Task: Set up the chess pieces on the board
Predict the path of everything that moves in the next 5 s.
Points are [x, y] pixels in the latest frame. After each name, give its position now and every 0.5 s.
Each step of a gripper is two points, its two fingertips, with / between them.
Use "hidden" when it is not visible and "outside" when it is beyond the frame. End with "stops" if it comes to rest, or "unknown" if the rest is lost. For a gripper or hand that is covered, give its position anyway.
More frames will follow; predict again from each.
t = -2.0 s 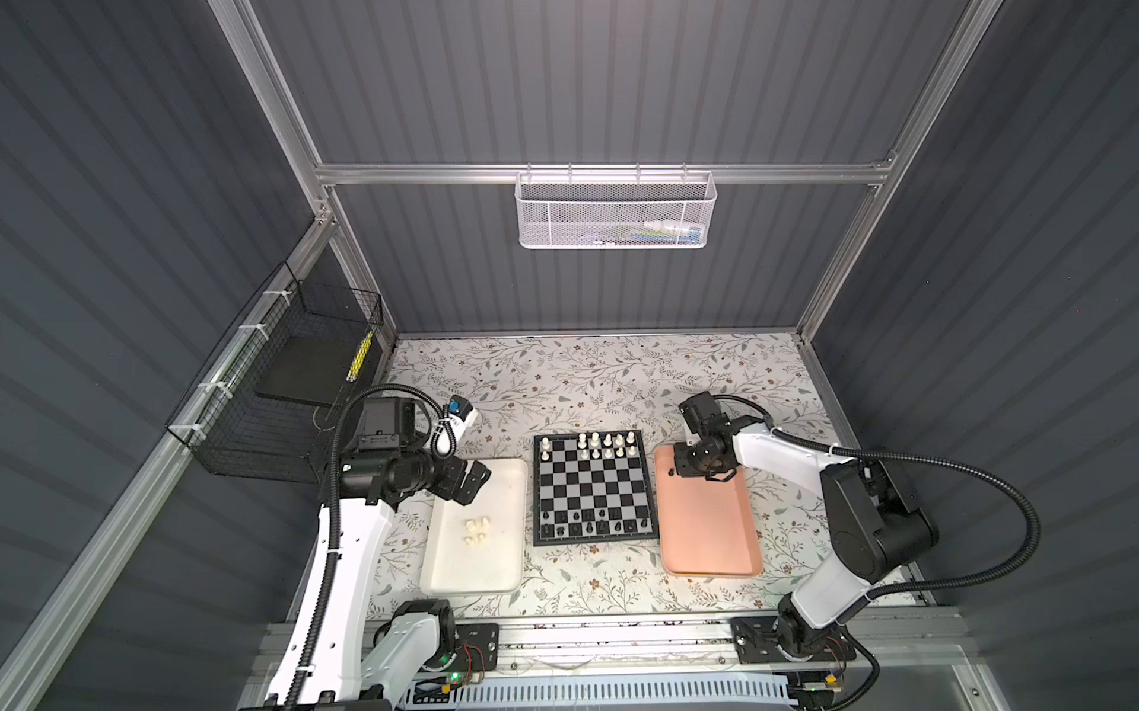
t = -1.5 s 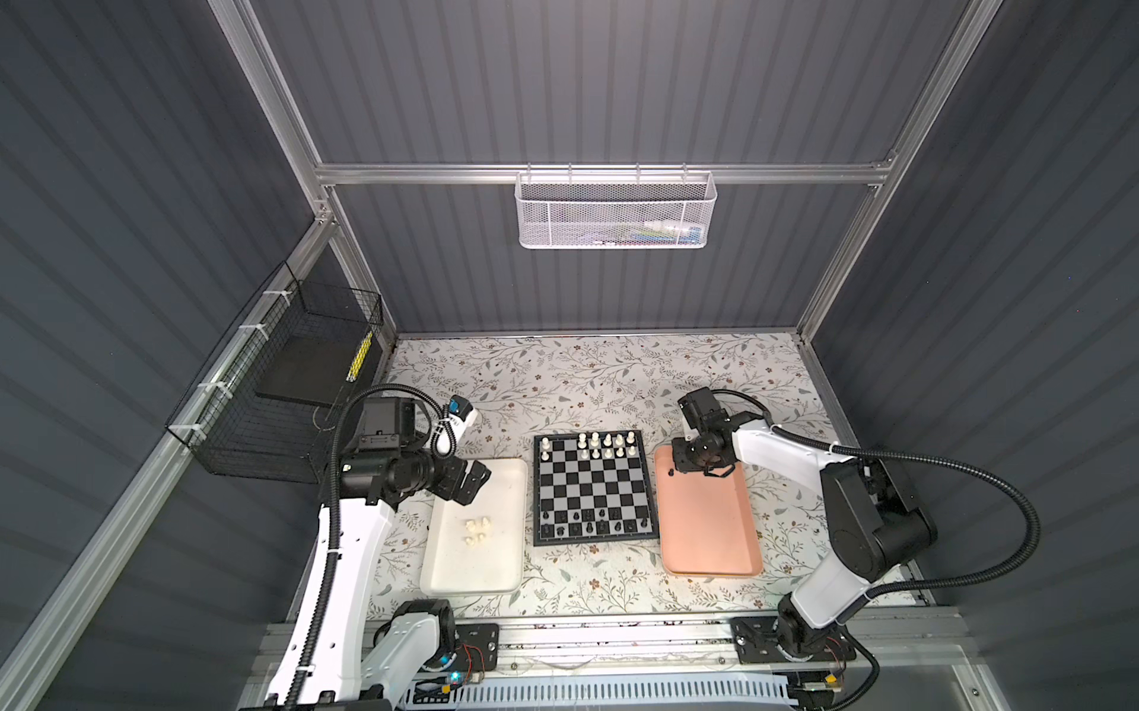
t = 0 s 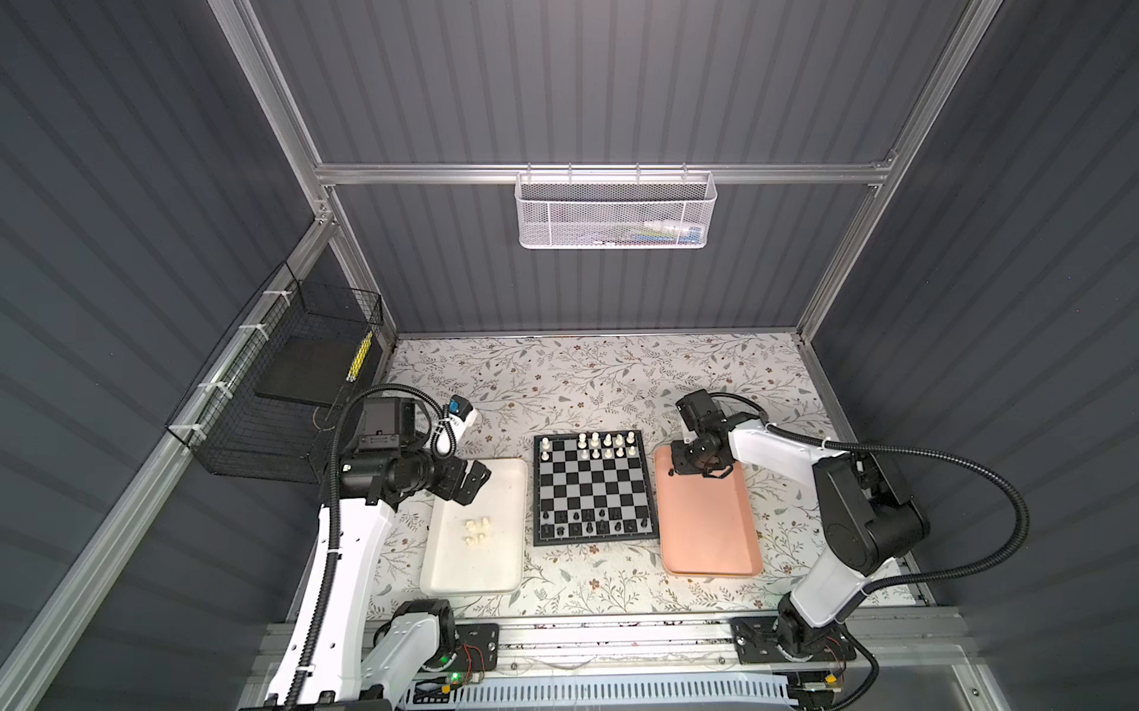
right gripper: [676, 462]/[676, 475] [676, 463]/[676, 475] [676, 464]/[676, 475] [676, 465]/[676, 475] [676, 466]/[676, 475] [676, 467]/[676, 475] [676, 467]/[676, 475] [678, 469]/[678, 476] [675, 473]/[675, 480] [664, 482]/[666, 489] [650, 489]/[651, 496]

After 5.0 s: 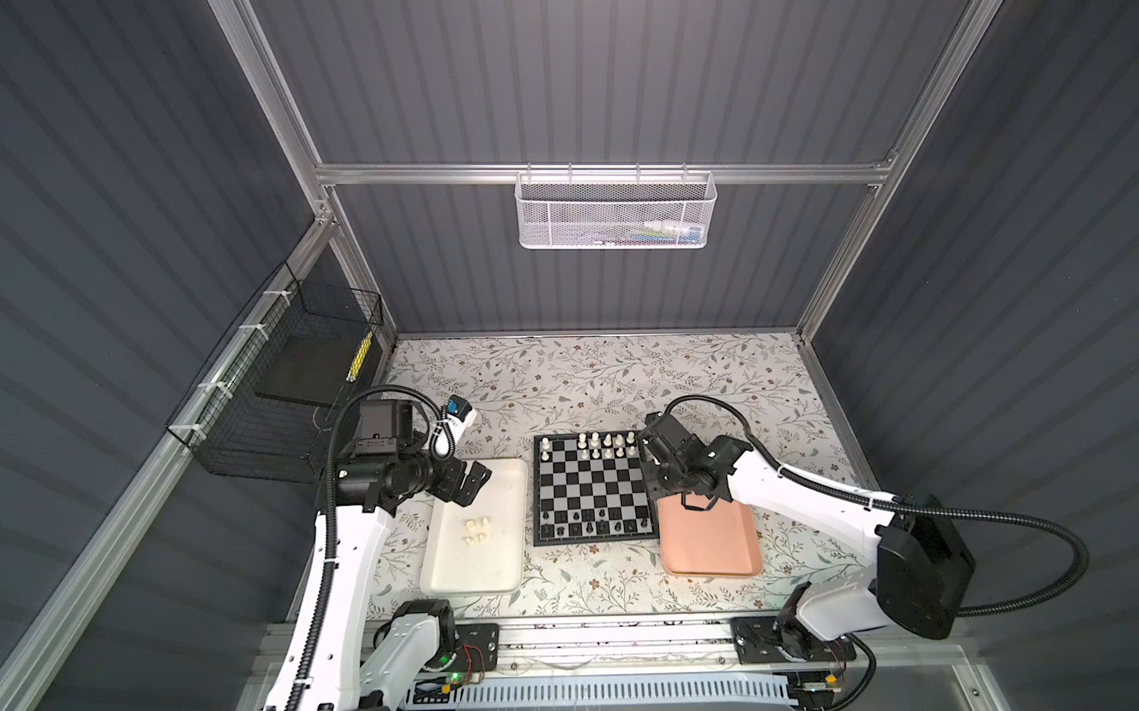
right gripper: [650, 489]/[651, 496] [638, 500]/[640, 507] [628, 509]/[630, 517] stops

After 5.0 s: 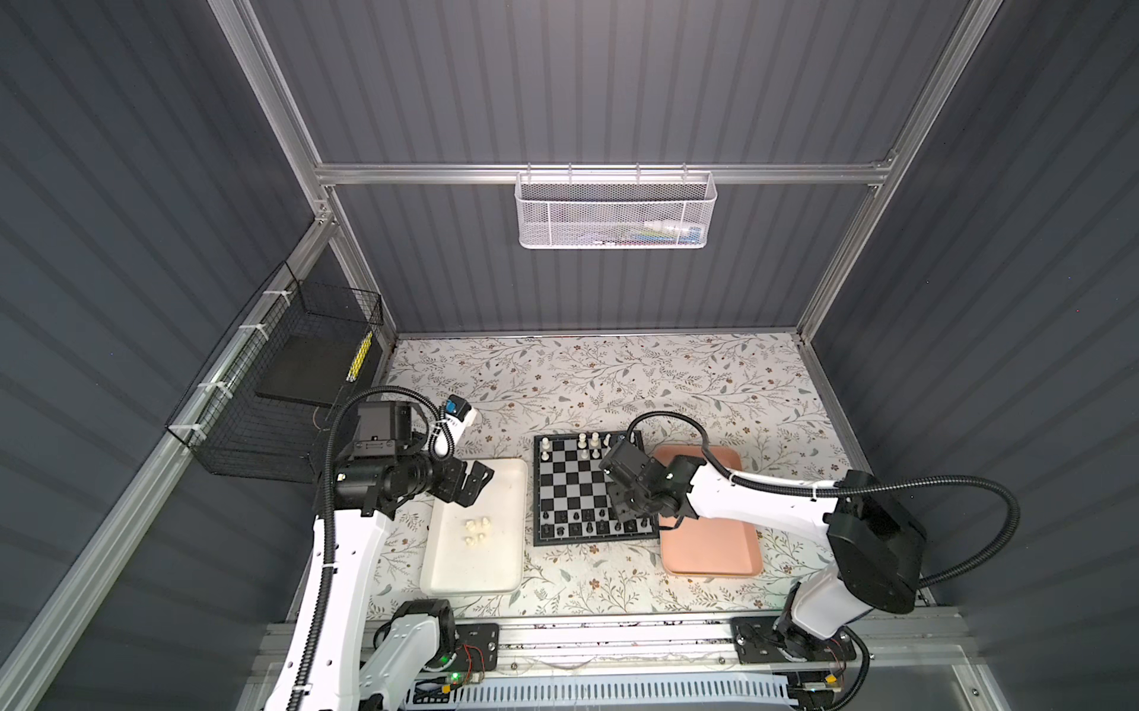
right gripper: [619, 508]/[623, 519] [655, 467]/[658, 482] [669, 466]/[670, 480] [679, 464]/[680, 478] [677, 465]/[678, 480] [672, 465]/[674, 480] [668, 462]/[670, 476] stops

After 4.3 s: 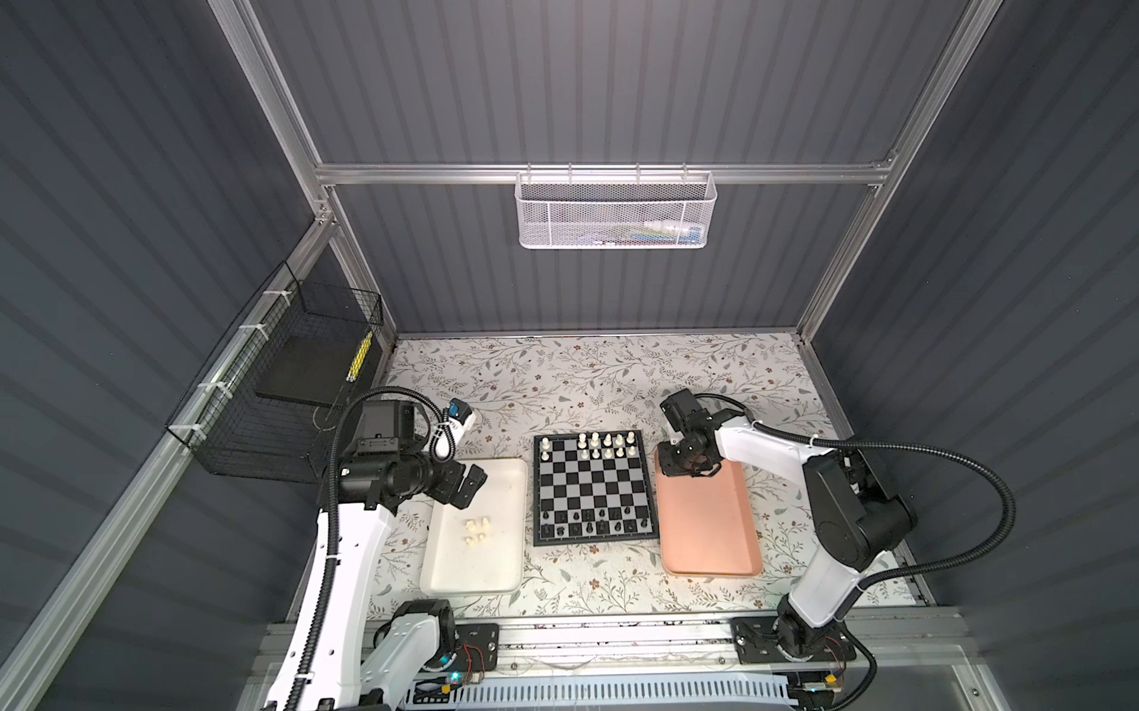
right gripper: [664, 464]/[666, 476] [663, 465]/[665, 476] [663, 466]/[664, 476] [662, 467]/[664, 476] [662, 468]/[664, 476] [662, 469]/[664, 476] [663, 470]/[664, 477] [664, 472]/[665, 479] [660, 480]/[661, 487] [650, 491]/[652, 498] [644, 500]/[646, 507]

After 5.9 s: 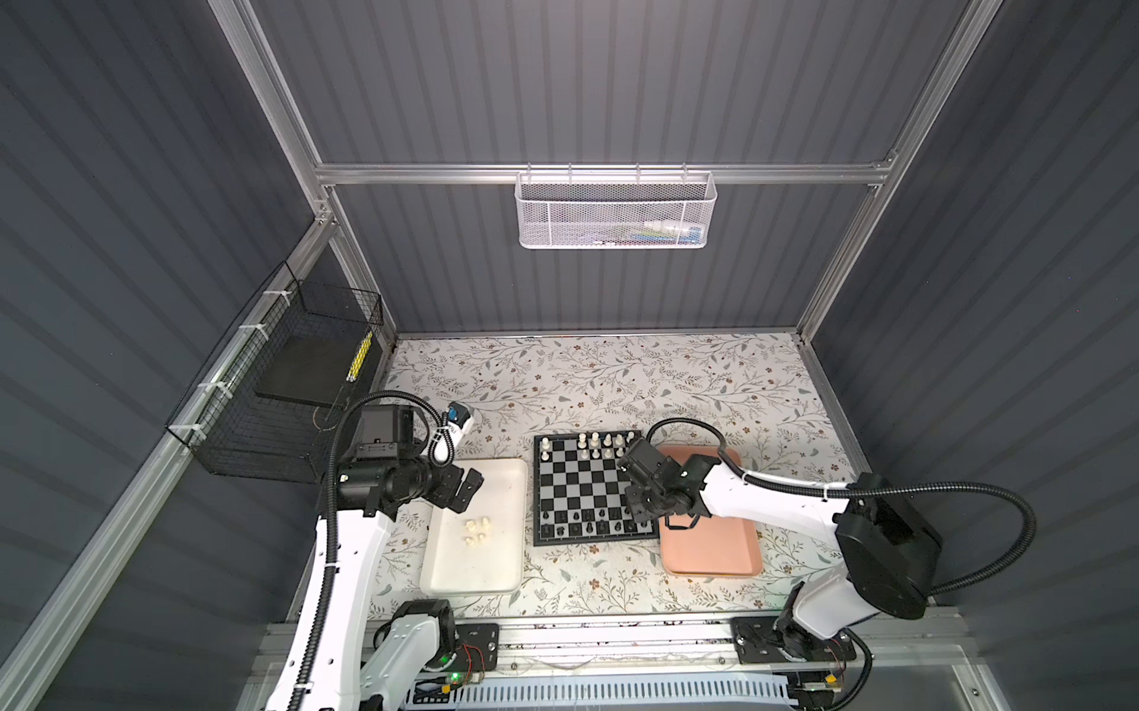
left gripper: [482, 478]/[461, 512] [482, 478]/[461, 512] [482, 478]/[461, 512] [482, 478]/[461, 512] [482, 478]/[461, 512] [482, 478]/[461, 512] [480, 475]/[460, 509] [478, 472]/[457, 504] [480, 485]/[456, 512] [482, 512]/[456, 533] [487, 516]/[461, 532]
right gripper: [637, 514]/[639, 521] [637, 515]/[639, 522] [637, 515]/[639, 523] [636, 514]/[639, 524] [635, 512]/[639, 523] [635, 508]/[639, 518] [650, 488]/[656, 509] [676, 466]/[687, 500] [683, 466]/[700, 499] stops

